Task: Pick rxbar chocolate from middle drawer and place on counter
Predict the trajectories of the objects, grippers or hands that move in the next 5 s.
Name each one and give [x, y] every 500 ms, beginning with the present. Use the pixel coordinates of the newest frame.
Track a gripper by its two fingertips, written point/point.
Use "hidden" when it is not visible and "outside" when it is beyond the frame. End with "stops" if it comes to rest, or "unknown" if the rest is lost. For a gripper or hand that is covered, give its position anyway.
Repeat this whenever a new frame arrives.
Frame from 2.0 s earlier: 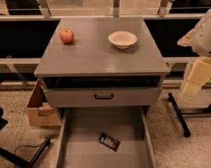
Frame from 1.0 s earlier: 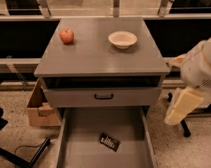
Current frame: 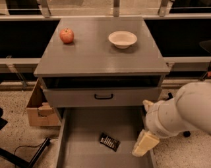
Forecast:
white gripper with yellow fingers: [136, 154]/[144, 102] [132, 155]/[143, 107] [128, 155]/[141, 112] [119, 156]/[132, 118] [110, 157]/[123, 124] [111, 153]/[123, 123] [113, 151]/[123, 124] [110, 155]/[120, 129] [107, 157]/[116, 132] [106, 155]/[114, 132] [105, 153]/[112, 133]

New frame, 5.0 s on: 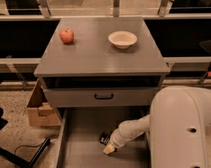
black chocolate rxbar: [110, 142] [111, 142] [111, 142] [111, 141] [112, 136] [115, 129] [117, 122] [109, 97] [92, 72] [77, 63] [70, 57]
white gripper with yellow fingers: [105, 153]/[112, 133] [108, 148]/[112, 136] [108, 146]/[112, 138] [108, 146]/[112, 137] [109, 141]/[113, 131] [111, 135]/[114, 123] [113, 129]/[116, 115] [105, 104]/[108, 91] [85, 77]/[90, 67] [71, 67]/[75, 58] [65, 61]/[69, 52]

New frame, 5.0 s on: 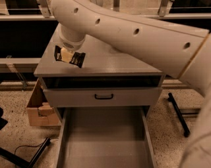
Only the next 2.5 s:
black chocolate rxbar: [70, 57] [71, 56] [71, 57] [72, 56] [74, 61] [74, 61]
white gripper with yellow fingers: [65, 61]/[69, 52] [67, 60]/[70, 52] [67, 61]/[70, 52] [67, 62]/[72, 49] [65, 70]/[73, 44] [80, 50]/[91, 24]

